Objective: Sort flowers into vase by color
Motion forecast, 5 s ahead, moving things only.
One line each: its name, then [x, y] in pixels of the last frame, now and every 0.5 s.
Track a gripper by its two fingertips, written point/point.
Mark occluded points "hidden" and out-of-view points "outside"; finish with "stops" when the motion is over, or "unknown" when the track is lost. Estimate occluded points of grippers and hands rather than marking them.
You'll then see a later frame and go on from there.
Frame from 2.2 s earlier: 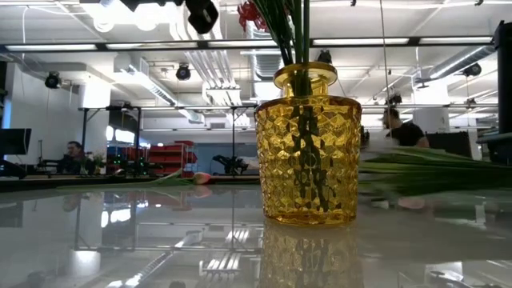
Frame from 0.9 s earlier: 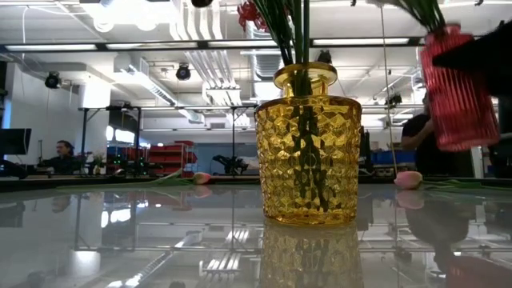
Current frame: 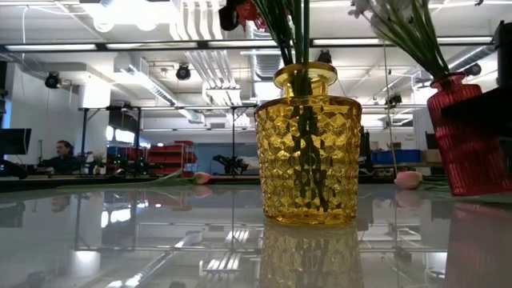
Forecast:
red ribbed glass vase: [468, 136] [470, 140] [475, 140] [480, 139] [483, 139] [483, 139] [482, 139] hidden hidden hidden hidden
robot's right gripper: [444, 127]/[443, 132] [446, 135]/[445, 139] [447, 135]/[446, 140] [459, 105]/[453, 119] [509, 82]/[482, 110] [492, 109]/[467, 119] [491, 123]/[473, 131] outside outside outside outside

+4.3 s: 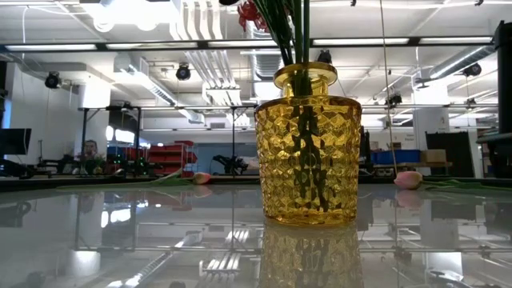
white flower sprig: hidden hidden hidden hidden hidden hidden hidden hidden [243, 154] [230, 172] [230, 172]
robot's left gripper: outside outside [225, 3]/outside [218, 78]/[219, 75] [214, 142]/[214, 140] [232, 172]/[230, 172] [239, 182]/[238, 182] [221, 174]/[221, 174] [217, 100]/[217, 100] [215, 68]/[215, 68] [208, 139]/[208, 139]
robot's right gripper: outside outside outside outside outside/[413, 6] [380, 4]/[402, 19] [369, 13]/[394, 30] outside/[376, 14] outside stops

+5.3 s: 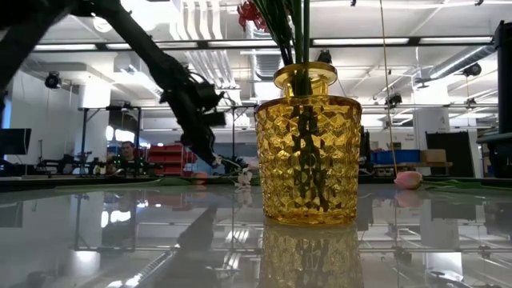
white flower sprig: [230, 172] [232, 180] [234, 179] [237, 107] [230, 20] hidden hidden hidden hidden hidden hidden
robot's left gripper: [217, 164]/[215, 165] [224, 182]/[221, 180] [226, 183]/[226, 183] [224, 121]/[224, 121] [229, 3]/[229, 3] outside outside outside outside outside outside
robot's right gripper: outside outside outside/[354, 2] outside outside outside outside outside outside outside outside

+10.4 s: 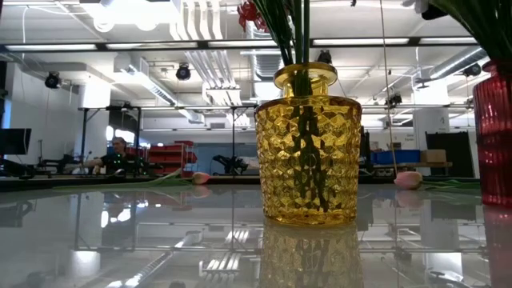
robot's right gripper: outside outside outside outside/[506, 10] outside [488, 22]/[476, 38] [464, 52]/[479, 64] [421, 68]/[440, 78] [412, 121]/[431, 122] [418, 168]/[435, 167] [418, 197]/[432, 193]

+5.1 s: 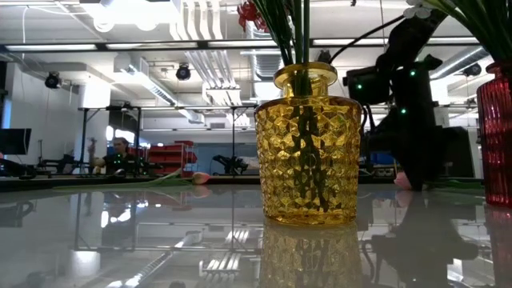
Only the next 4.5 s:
red ribbed glass vase: [498, 134] [497, 134] [495, 134] [495, 134] [495, 134] [495, 134] [489, 135] stops
white flower sprig: [464, 29] [463, 29] [462, 30] [462, 30] [462, 30] [462, 30] [444, 34] [424, 42] stops
pink tulip: [436, 183] [414, 164] [386, 98] [378, 12] hidden hidden hidden hidden hidden hidden
robot's right gripper: [421, 201]/[433, 197] [390, 175]/[390, 175] [342, 67]/[342, 67] outside outside outside outside outside outside outside

